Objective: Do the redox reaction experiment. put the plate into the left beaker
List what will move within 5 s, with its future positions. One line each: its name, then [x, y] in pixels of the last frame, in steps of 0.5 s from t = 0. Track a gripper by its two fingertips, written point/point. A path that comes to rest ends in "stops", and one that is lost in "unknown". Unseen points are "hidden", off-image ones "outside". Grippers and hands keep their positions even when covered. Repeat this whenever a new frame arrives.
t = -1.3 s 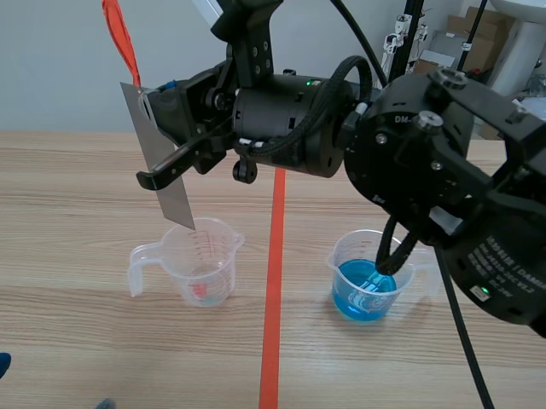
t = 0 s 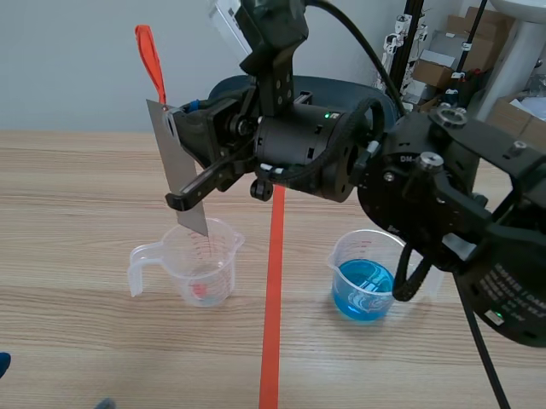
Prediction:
metal plate with red loop: [177, 167] [195, 196] [204, 222] [201, 237] [196, 238] [195, 245] [193, 253] stops
robot's right gripper: [179, 120]/[180, 120] [209, 152]/[210, 152] [206, 193]/[206, 192] [203, 202]/[203, 201] [199, 201]/[199, 200] [205, 203]/[206, 203] [191, 213]/[216, 194] [171, 219]/[232, 175] stops

